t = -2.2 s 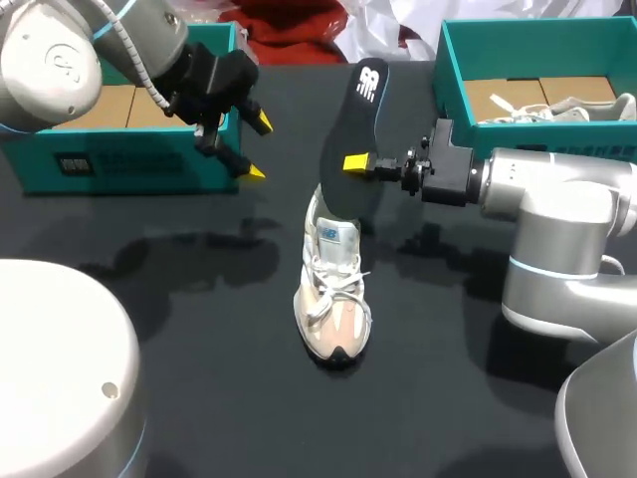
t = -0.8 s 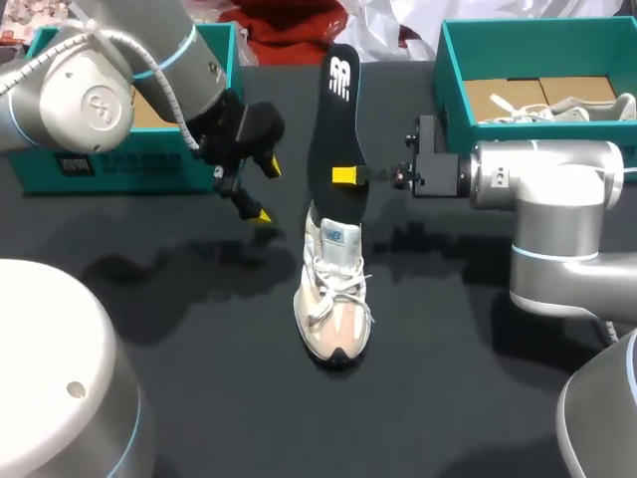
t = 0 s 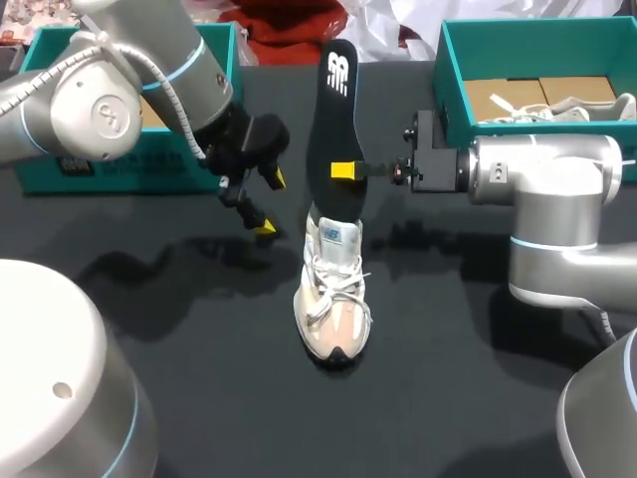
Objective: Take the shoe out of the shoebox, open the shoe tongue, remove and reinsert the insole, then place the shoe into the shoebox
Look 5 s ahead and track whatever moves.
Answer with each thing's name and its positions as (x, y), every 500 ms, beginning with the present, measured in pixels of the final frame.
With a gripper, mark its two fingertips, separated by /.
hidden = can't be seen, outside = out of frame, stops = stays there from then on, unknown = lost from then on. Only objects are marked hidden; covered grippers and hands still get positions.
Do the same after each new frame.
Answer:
black insole: (336, 136) (330, 122) (329, 120) (333, 121) (340, 123) (343, 124) (339, 123) (337, 125) (338, 128) (340, 132) (340, 134)
robot's left gripper: (278, 192)/(270, 231) (279, 196)/(270, 235) (285, 194)/(276, 232) (290, 197)/(284, 237) stops
robot's right gripper: (331, 170)/(331, 170) (324, 156)/(324, 156) (320, 154)/(321, 154) (328, 154)/(328, 153) (334, 156)/(334, 155) (332, 157)/(332, 156) (329, 158)/(329, 158) (328, 159)/(328, 158) (328, 163)/(328, 162) (332, 166)/(332, 165) (331, 169)/(331, 168)

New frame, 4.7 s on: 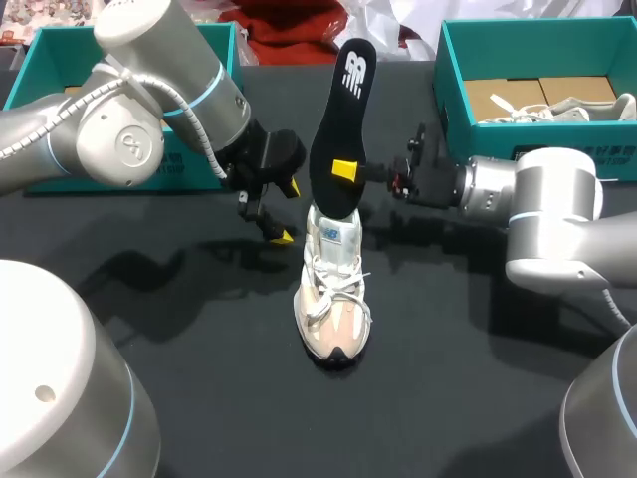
black insole: (341, 132) (339, 136) (337, 141) (336, 144) (336, 150) (334, 165) (334, 177) (339, 179) stops
robot's right gripper: (333, 167)/(333, 166) (330, 170)/(330, 169) (329, 176)/(329, 175) (328, 176)/(328, 175) (330, 185)/(330, 184) (323, 202)/(324, 201) (328, 217)/(329, 216) (329, 224)/(329, 223) (332, 216)/(332, 213) (330, 217)/(331, 215) (330, 222)/(331, 217)

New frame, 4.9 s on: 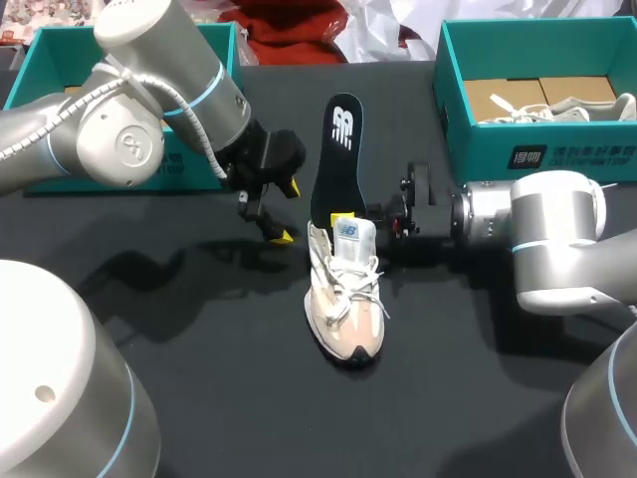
black insole: (338, 183) (338, 186) (338, 189) (338, 191) (339, 198) (340, 219) (340, 220) (342, 222) (341, 242) stops
robot's right gripper: (330, 222)/(331, 217) (330, 221)/(330, 214) (328, 213)/(328, 206) (321, 198)/(321, 194) (323, 203)/(323, 202) (325, 225)/(325, 223) (319, 219)/(320, 211) (325, 201)/(325, 199) (324, 224)/(324, 223) (318, 219)/(320, 210) (322, 204)/(322, 202)

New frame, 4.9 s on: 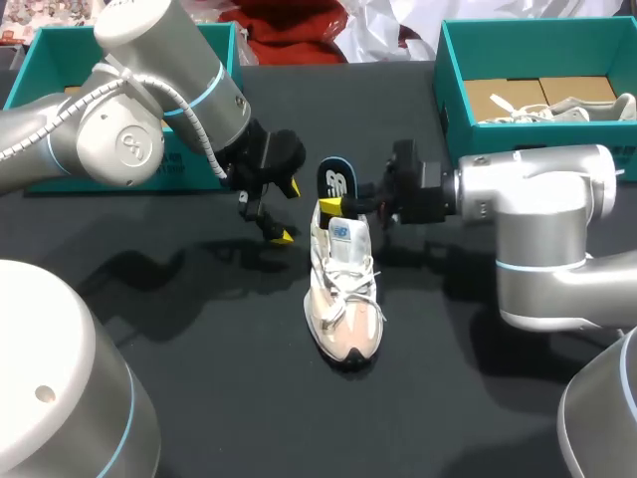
black insole: (340, 245) (340, 251) (340, 257) (340, 265) (341, 272) stops
robot's left gripper: (293, 200)/(287, 240) (293, 200)/(287, 240) (293, 200)/(287, 240) (293, 200)/(287, 240) (293, 200)/(287, 240) (293, 200)/(287, 240) (293, 200)/(287, 240) (293, 200)/(287, 240) (293, 196)/(287, 237) (287, 183)/(281, 224) (256, 159)/(238, 199)
robot's right gripper: (319, 207)/(321, 201) (323, 225)/(324, 224) (314, 223)/(317, 215) (315, 207)/(317, 202) (318, 227)/(319, 226) (315, 218)/(318, 206) (325, 201)/(328, 194) (325, 217)/(326, 216) (318, 212)/(323, 199) (326, 198)/(332, 184) (350, 171)/(359, 160)

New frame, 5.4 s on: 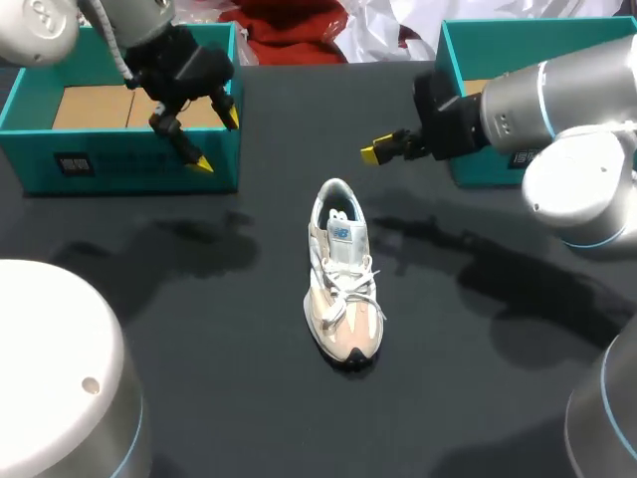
robot's left gripper: (231, 131)/(208, 170) (194, 102)/(164, 139) (188, 98)/(157, 134) (159, 94)/(121, 129) (137, 90)/(95, 126) stops
robot's right gripper: (363, 158)/(374, 150) (380, 154)/(382, 153) (384, 160)/(384, 160) (349, 178)/(349, 178) (341, 198)/(341, 198) (342, 204)/(342, 204) (340, 209)/(341, 209) (353, 219)/(353, 219) (348, 235)/(348, 234) (353, 230)/(354, 230) (344, 239)/(344, 239)

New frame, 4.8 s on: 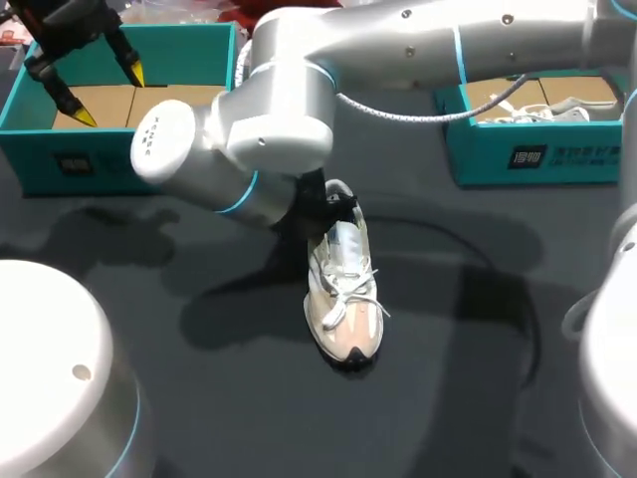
robot's right gripper: (354, 240)/(354, 240) (345, 219)/(346, 218) (343, 223)/(344, 223) (334, 242)/(334, 242) (326, 214)/(326, 214) (326, 215)/(326, 215) (331, 239)/(331, 239) (330, 236)/(330, 235) (335, 233)/(348, 229) (315, 244)/(361, 230) (314, 244)/(365, 229)

